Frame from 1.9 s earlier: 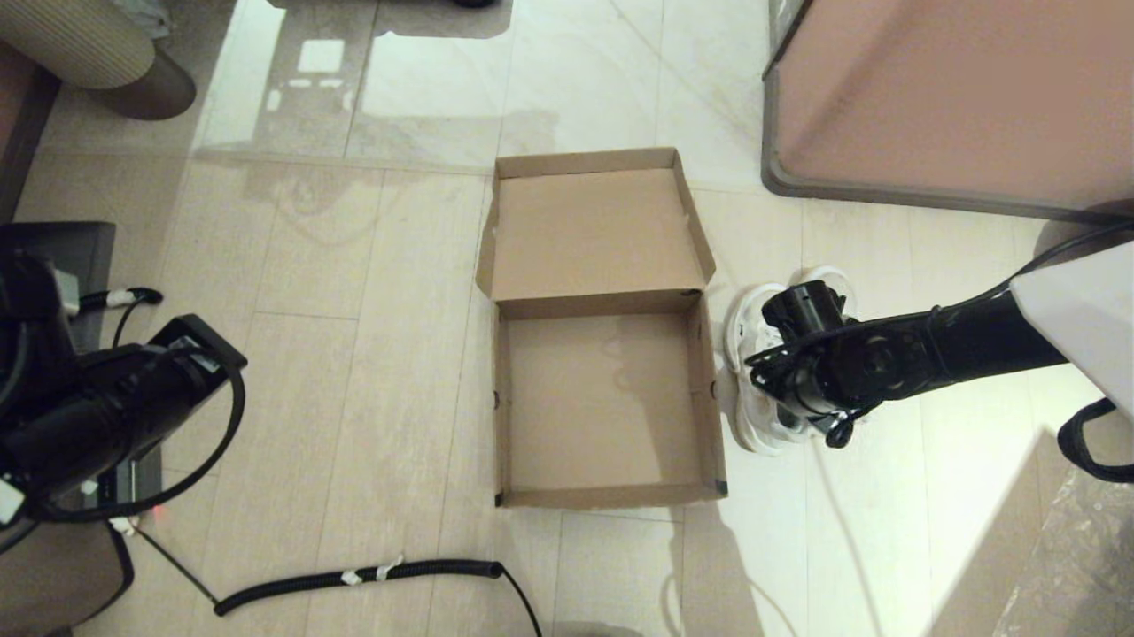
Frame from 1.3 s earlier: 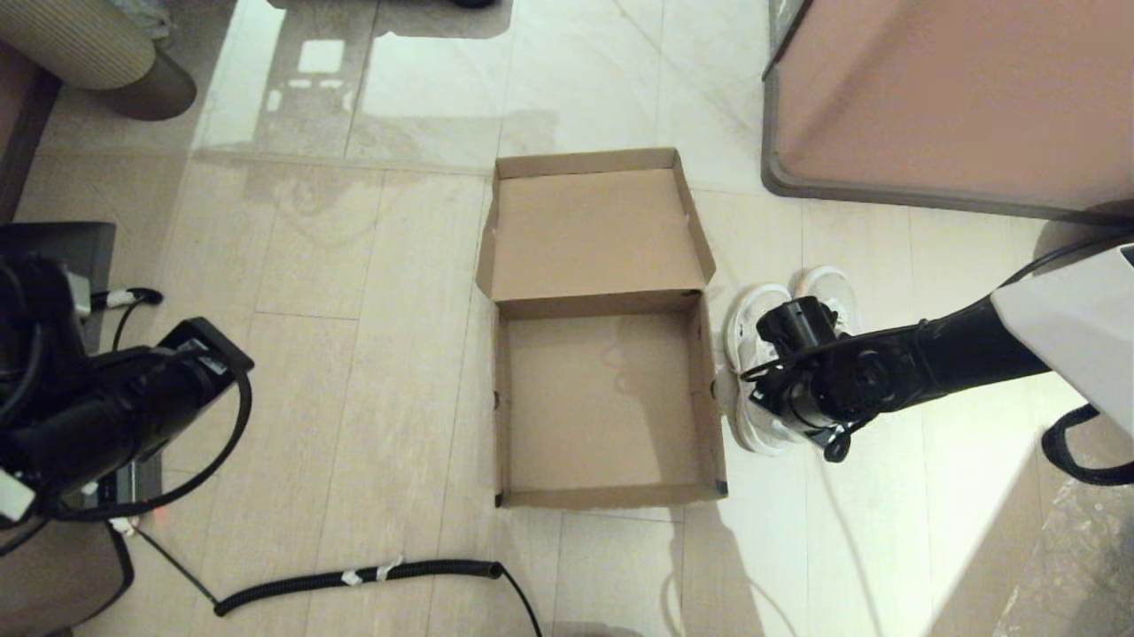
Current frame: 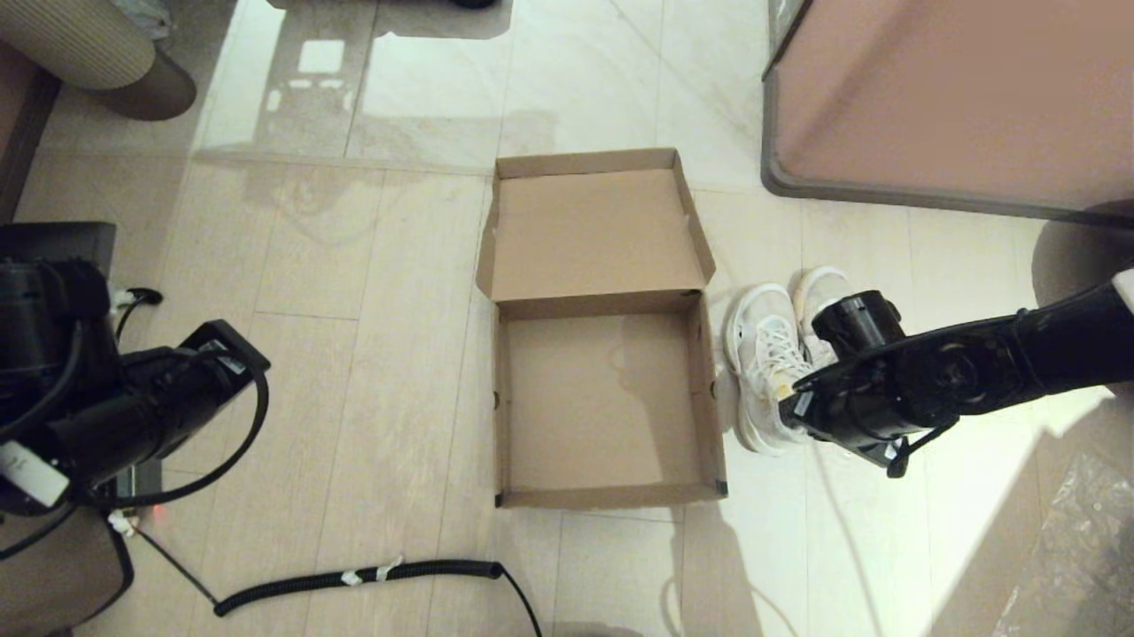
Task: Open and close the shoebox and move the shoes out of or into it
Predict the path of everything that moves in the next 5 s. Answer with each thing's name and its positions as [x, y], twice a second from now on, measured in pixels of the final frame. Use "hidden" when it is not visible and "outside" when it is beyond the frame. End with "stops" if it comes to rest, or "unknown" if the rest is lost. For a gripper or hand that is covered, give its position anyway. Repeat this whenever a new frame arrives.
white sneaker: [769, 368] [769, 368] [772, 385] [777, 412] stops
white sneaker: [833, 349] [833, 349] [833, 349] [833, 349] [833, 349] [833, 349] [833, 355] [833, 365] [833, 374] [836, 386] [839, 397]
robot's left gripper: [222, 365] [211, 364] [211, 365] [215, 364] [210, 368] [201, 388] stops
robot's right gripper: [825, 430] [815, 420] [801, 441] [827, 484] [851, 464] [900, 469] [901, 427] [872, 387] [879, 427] [894, 482] [907, 456]

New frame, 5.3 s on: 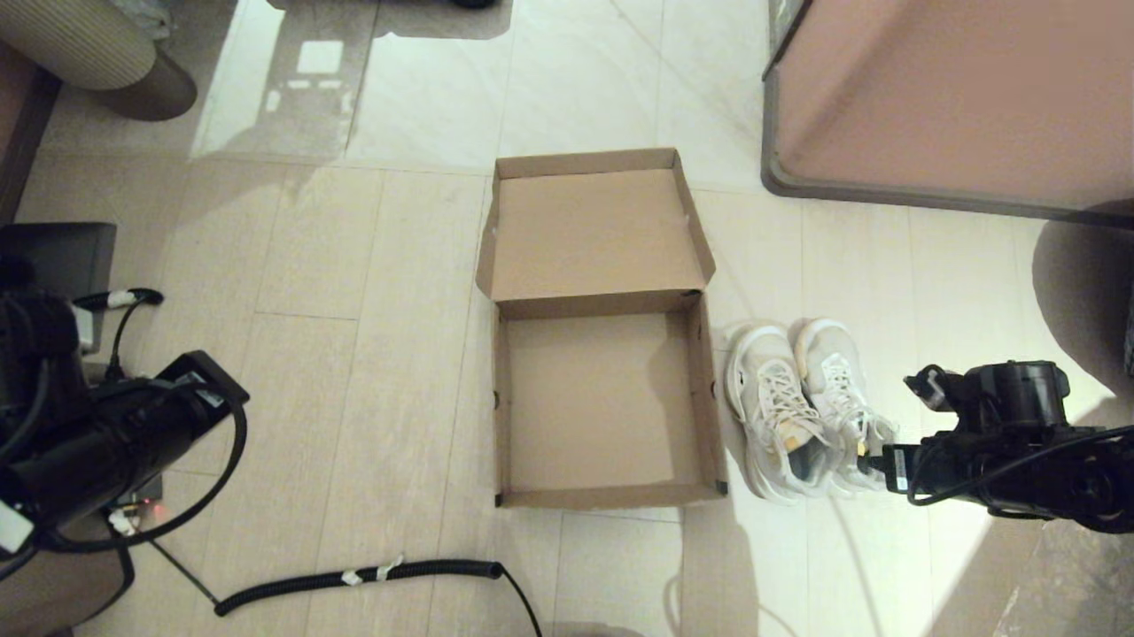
white sneaker: [778, 412] [778, 412] [778, 412] [779, 417] [790, 417] [766, 407] [652, 418] [583, 397] [560, 406] stops
white sneaker: [842, 405] [841, 405] [840, 405] [839, 410] [862, 412] [858, 402] [741, 402] [660, 388] [629, 394] stops
robot's right gripper: [902, 466] [880, 449] [851, 457] [839, 453] [869, 440] [875, 432] [745, 446] [646, 424] [613, 431] stops

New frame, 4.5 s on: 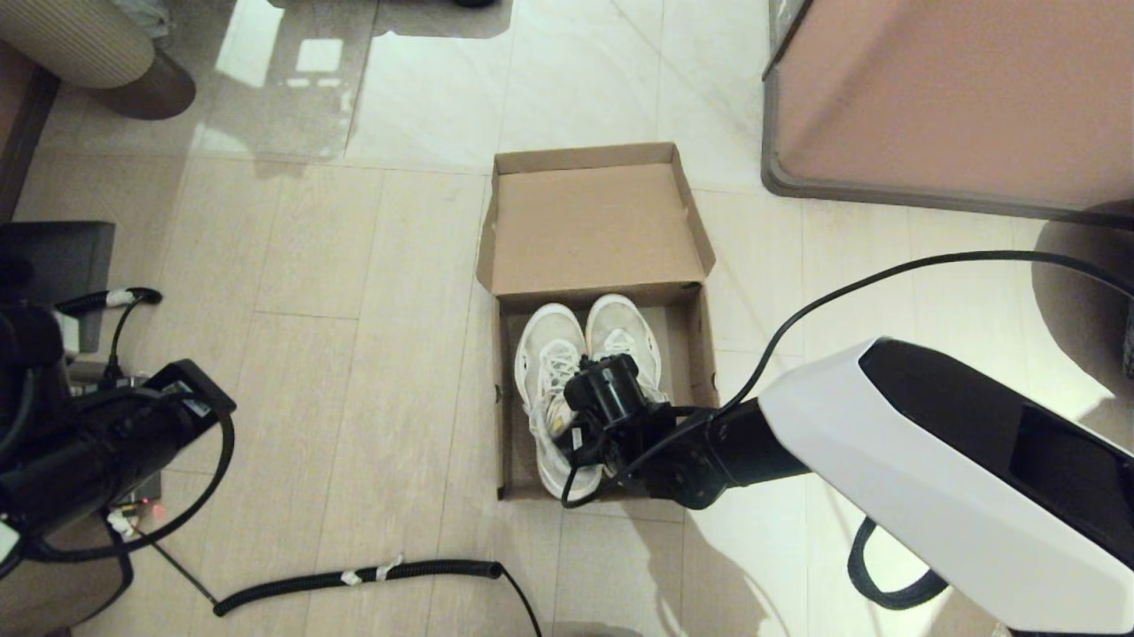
brown cardboard shoebox: [602, 324] [601, 332] [601, 336] [601, 336] [601, 336] [604, 340] [610, 348] [615, 354] stops
white sneaker: [560, 400] [562, 404] [563, 407] [562, 407] [562, 407] [564, 410] [568, 416] stops
white sneaker: [626, 389] [624, 398] [624, 404] [624, 405] [624, 405] [626, 409] [632, 417] [636, 424] stops
robot's left gripper: [187, 403] [186, 403] [183, 399] [222, 358] [272, 330] [286, 312] [286, 278] [281, 274] [285, 278] [348, 281] [420, 265]
robot's right gripper: [607, 428] [611, 436] [622, 425] [682, 412] [683, 446] [710, 469] [721, 502] [740, 551] [764, 574] [753, 479] [784, 327]

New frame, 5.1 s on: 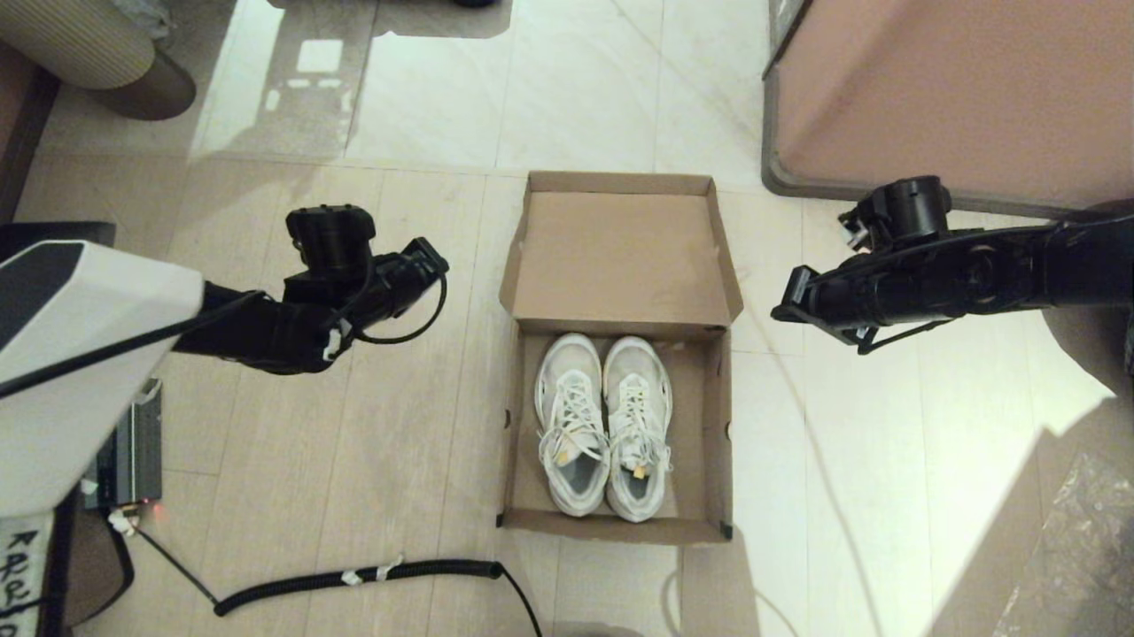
brown cardboard shoebox: [618, 357] [618, 357] [618, 357] [620, 357] [624, 356] [634, 345] [645, 332] [660, 304] [667, 301] [672, 307] [674, 320]
white sneaker: [571, 425] [571, 425] [571, 425] [571, 425] [573, 423] [584, 420] [596, 418] stops
white sneaker: [638, 428] [638, 428] [638, 428] [638, 428] [639, 430] [650, 425] [664, 421] stops
robot's left gripper: [425, 263] [454, 270] [475, 271] [491, 273] [506, 274] [508, 274] [510, 276] [517, 283] [516, 280] [511, 271] [459, 209]
robot's right gripper: [791, 312] [792, 309] [766, 301] [752, 305] [737, 301] [737, 282] [747, 273] [748, 292] [755, 280] [773, 266] [783, 248]

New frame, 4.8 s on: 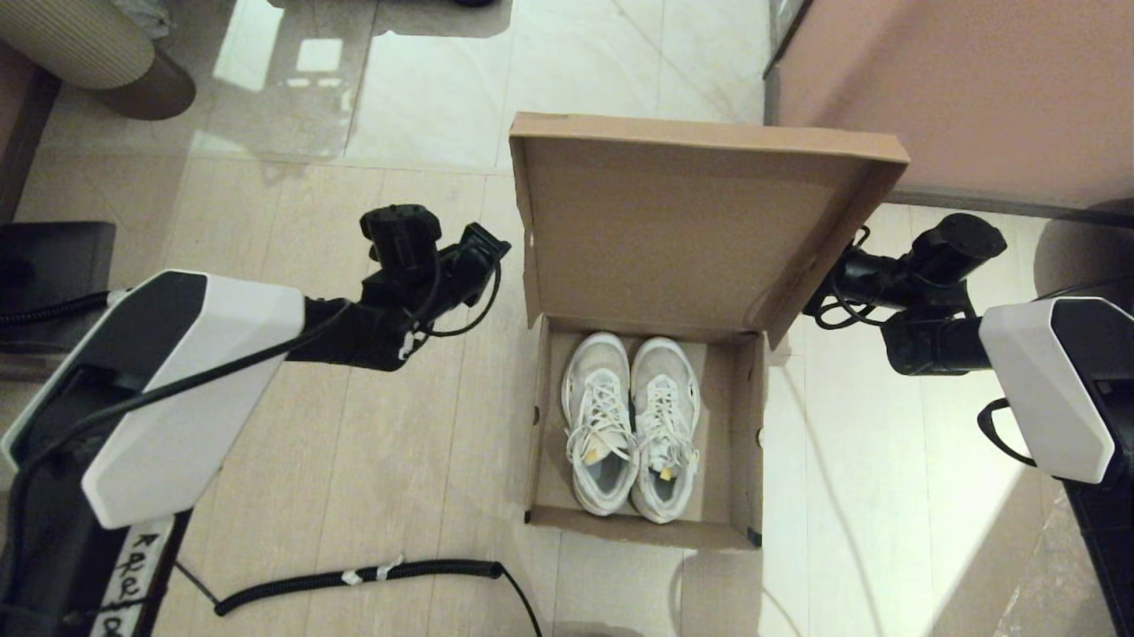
brown cardboard shoebox: [675, 310] [672, 335] [668, 361] [662, 390] [654, 420] [650, 435] stops
robot's left gripper: [488, 242] [451, 182] [462, 174] [550, 175] [609, 264] [615, 363] [617, 369] [596, 347] [559, 377] [354, 444] [204, 539]
robot's right gripper: [779, 255] [788, 241] [799, 254] [815, 344] [873, 377] [978, 356] [1095, 416] outside outside outside outside

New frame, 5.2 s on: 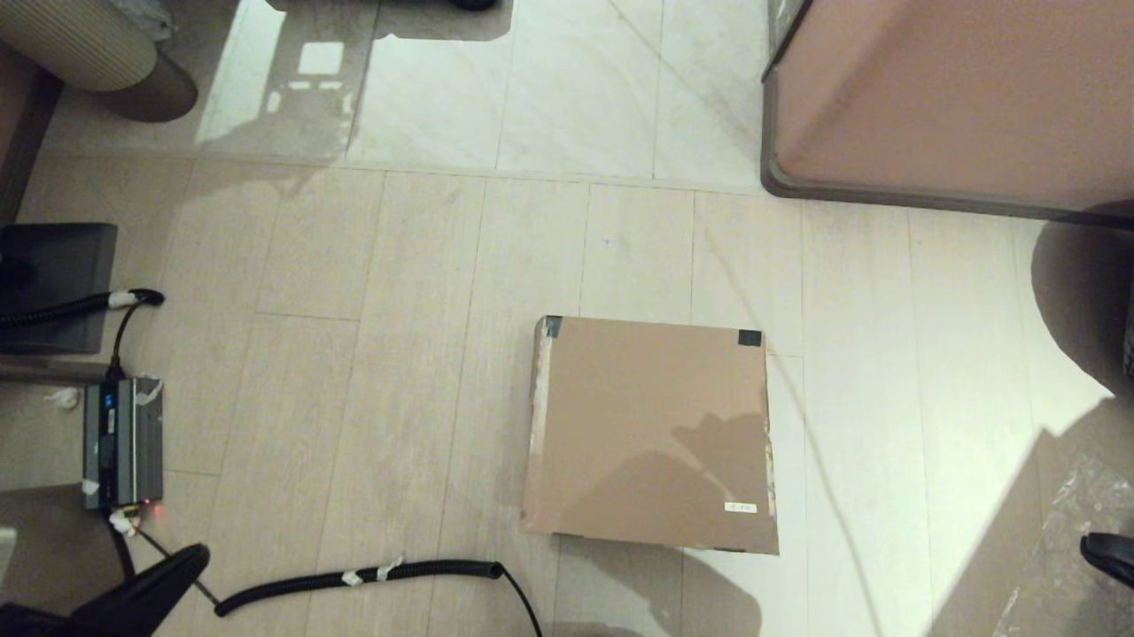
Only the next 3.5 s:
robot's left gripper: [161, 563] outside outside stops
robot's right gripper: outside outside outside [1107, 550] outside outside outside outside

